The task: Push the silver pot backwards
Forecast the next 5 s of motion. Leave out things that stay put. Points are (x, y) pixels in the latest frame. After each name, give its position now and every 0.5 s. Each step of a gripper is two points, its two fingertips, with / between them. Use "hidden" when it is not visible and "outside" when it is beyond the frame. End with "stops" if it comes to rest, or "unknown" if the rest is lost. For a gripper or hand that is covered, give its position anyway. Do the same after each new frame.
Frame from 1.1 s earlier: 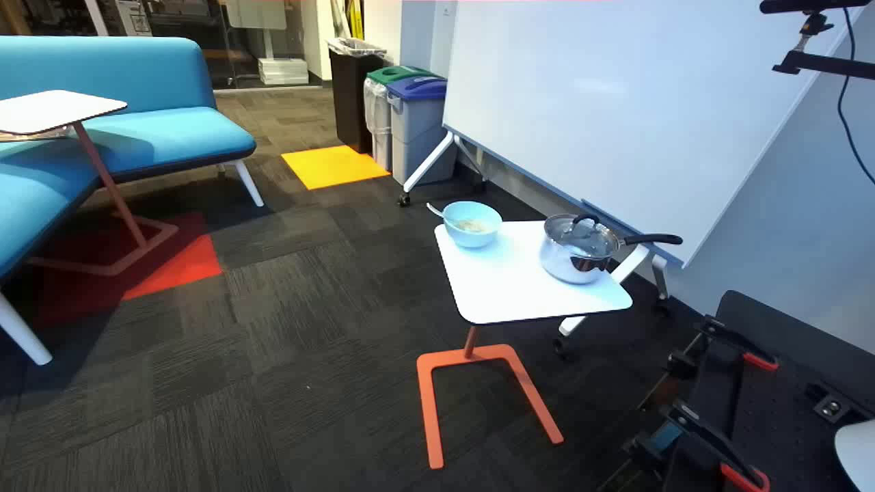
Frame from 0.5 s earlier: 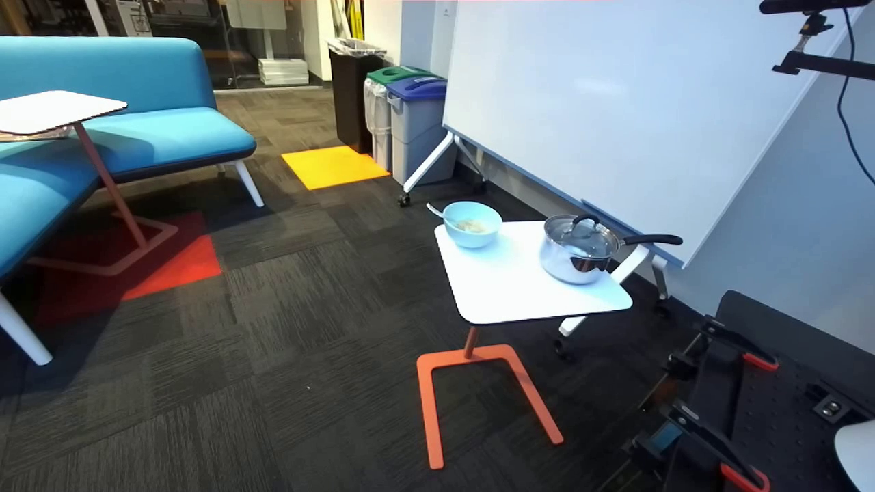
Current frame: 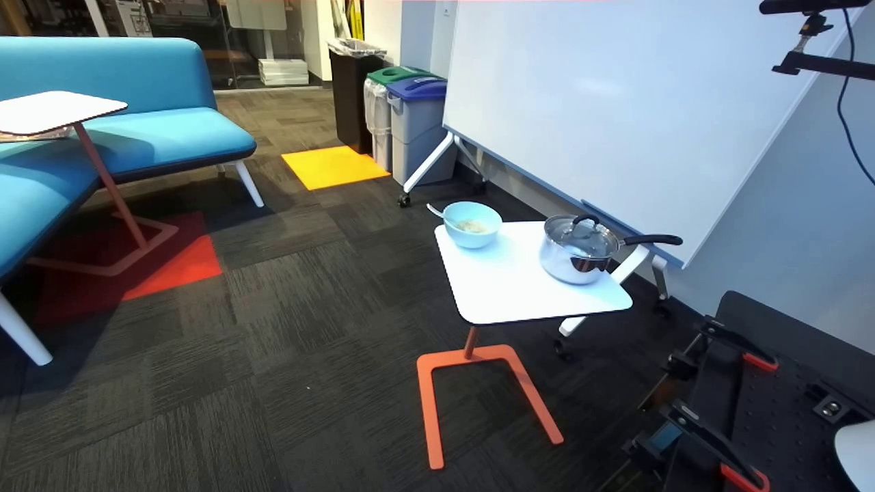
gripper: outside (857, 35)/(810, 37) (747, 132)/(686, 130) (744, 140)/(683, 138) (705, 186)/(647, 174) (650, 233)/(606, 210) (652, 249)/(610, 225) (668, 265)/(639, 242) (640, 266)/(635, 258) (629, 275)/(628, 275) (617, 272)/(617, 272)

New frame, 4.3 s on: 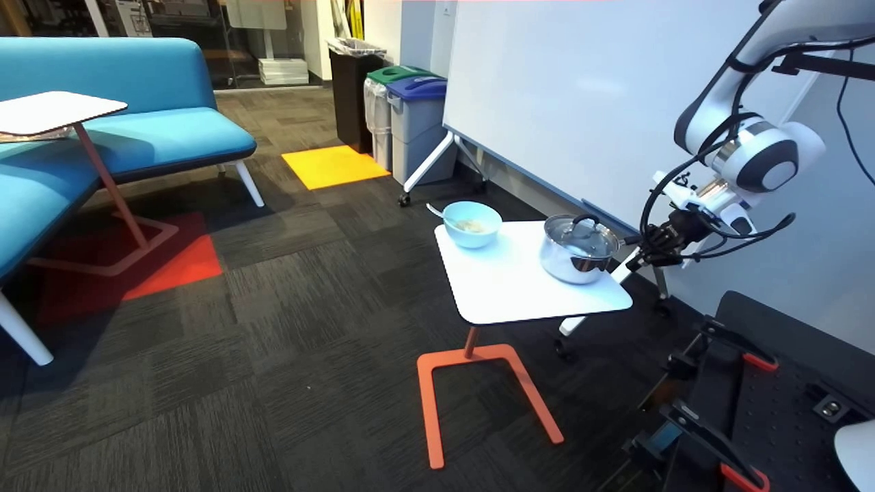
silver pot with lid: (584, 247) (582, 246) (580, 245) (577, 244) (571, 241) (563, 236) (557, 231) (552, 227) (546, 224) stops
gripper: (631, 270)/(631, 270) (622, 274)/(622, 274) (612, 268)/(612, 268) (607, 265)/(607, 264) (599, 261)/(599, 260) (589, 254)/(589, 253) (582, 248)/(582, 248) (575, 243)/(575, 243) (568, 238)/(568, 238) (565, 235)/(565, 235) (582, 247)/(582, 247)

